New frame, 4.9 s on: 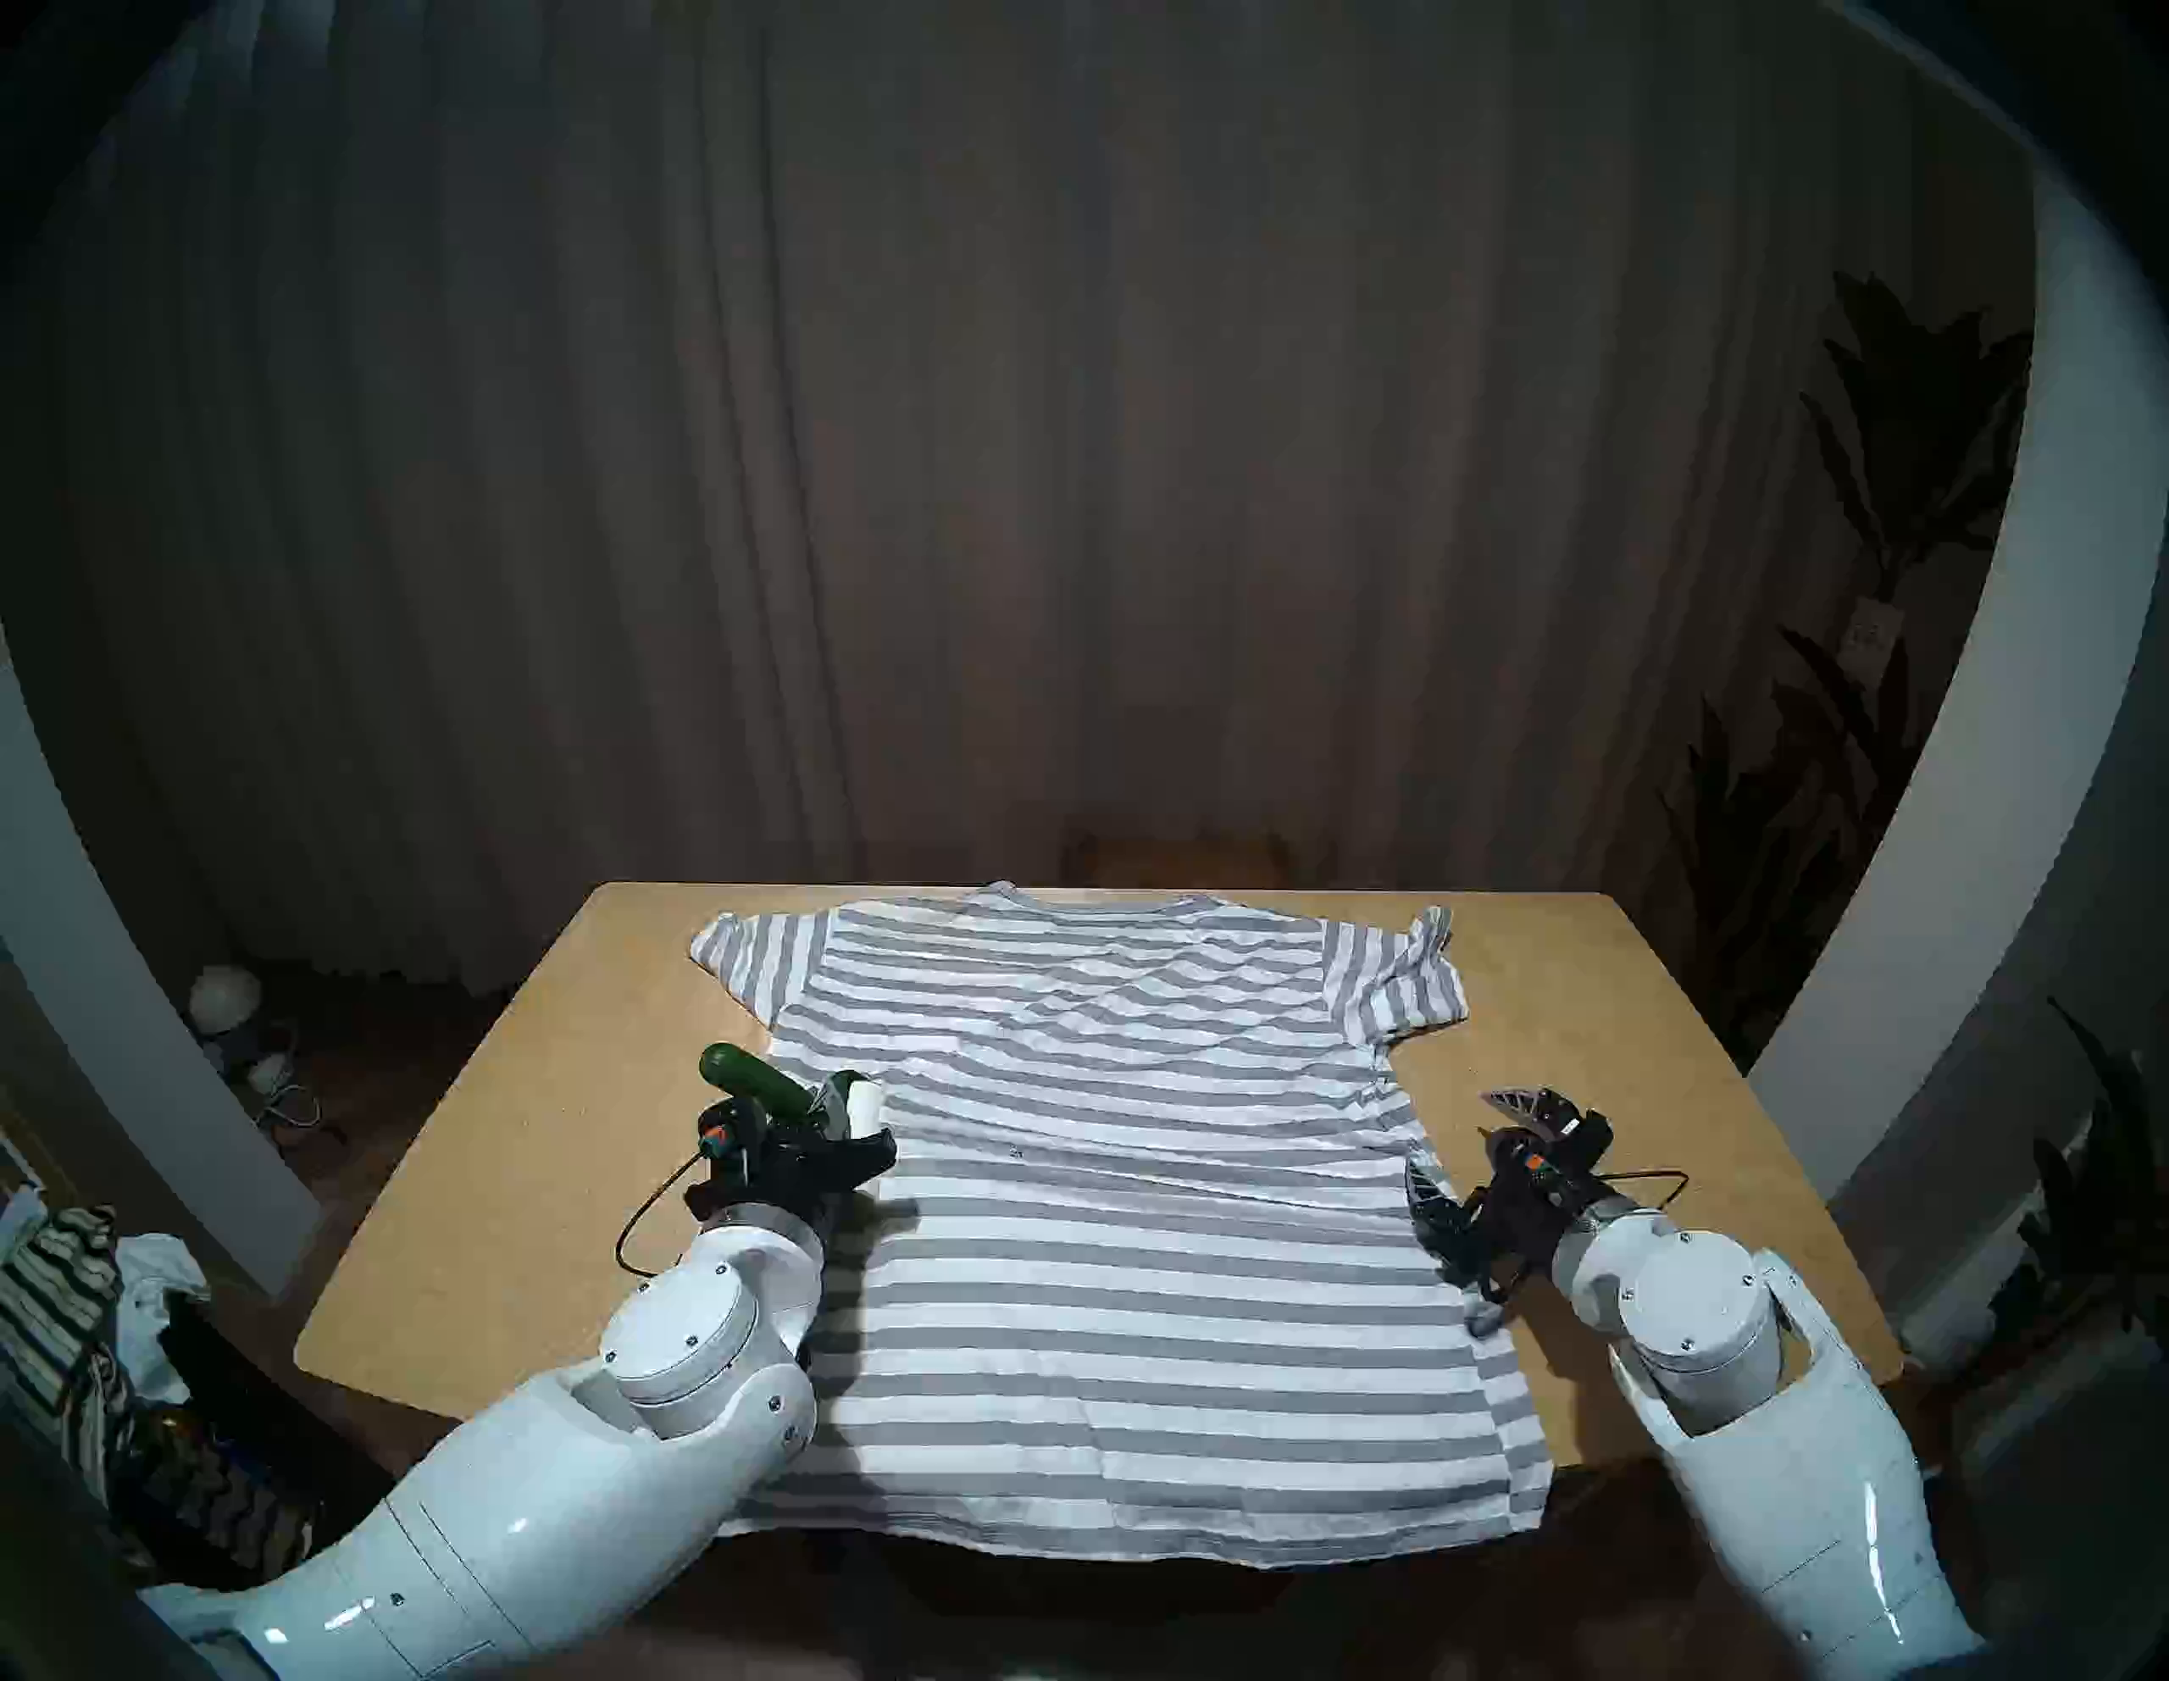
green-handled lint roller: (803, 1132) (780, 1131) (725, 1127) (665, 1124) (608, 1122) (548, 1111) (609, 1078) (798, 1022) (883, 1054) (936, 1110) (989, 1166)
robot's left gripper: (818, 1098)/(828, 1095) (802, 1097)/(813, 1094) (731, 1094)/(741, 1091) (676, 1097)/(686, 1093) (619, 1101)/(630, 1097) (558, 1098)/(568, 1094) (597, 1063)/(603, 1060) (826, 994)/(831, 991) (980, 1019)/(986, 1015) (980, 1121)/(986, 1117) (998, 1144)/(1004, 1140)

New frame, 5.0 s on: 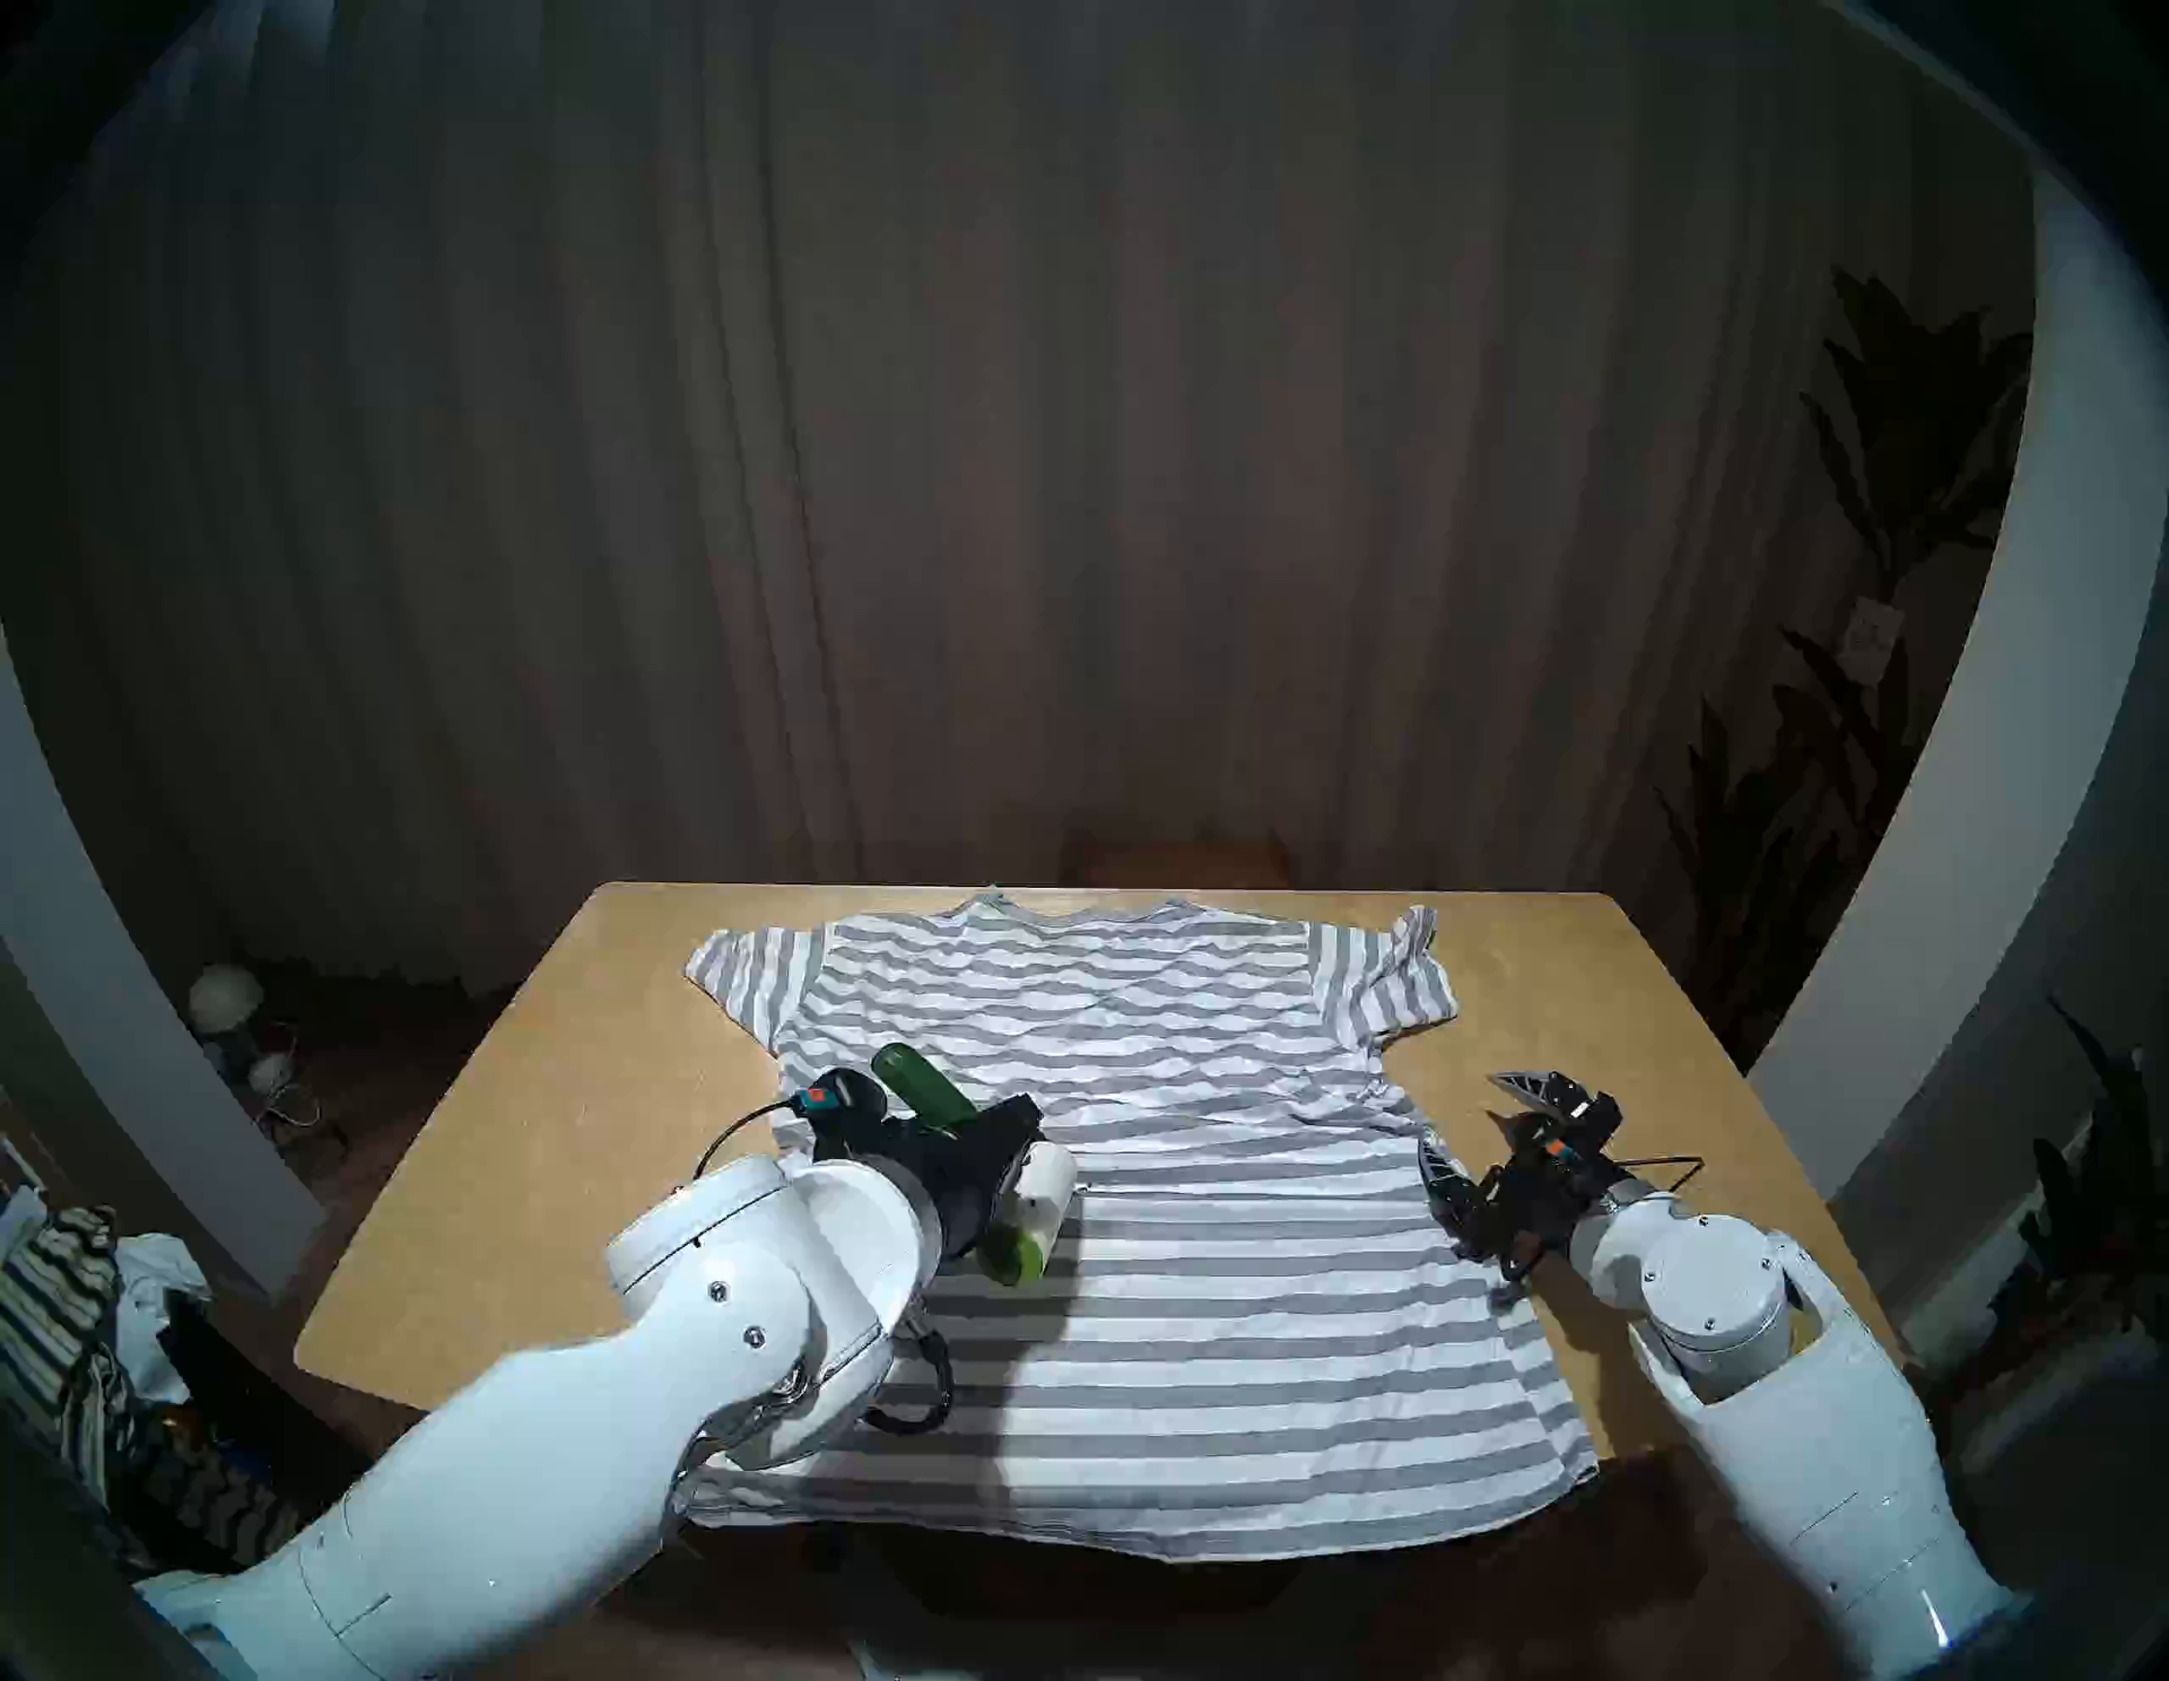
green-handled lint roller: (989, 1166) (1006, 1146) (1037, 1137) (1041, 1139) (1038, 1145) (1046, 1155) (1011, 1152) (985, 1153) (959, 1154) (882, 1132) (765, 1105)
robot's left gripper: (998, 1144)/(1004, 1140) (1016, 1123)/(1022, 1119) (1050, 1117)/(1056, 1113) (1065, 1126)/(1071, 1122) (1040, 1128)/(1046, 1124) (1062, 1140)/(1068, 1137) (1006, 1132)/(1012, 1129) (986, 1134)/(992, 1131) (959, 1130)/(965, 1126) (901, 1119)/(908, 1114) (771, 1094)/(778, 1089)

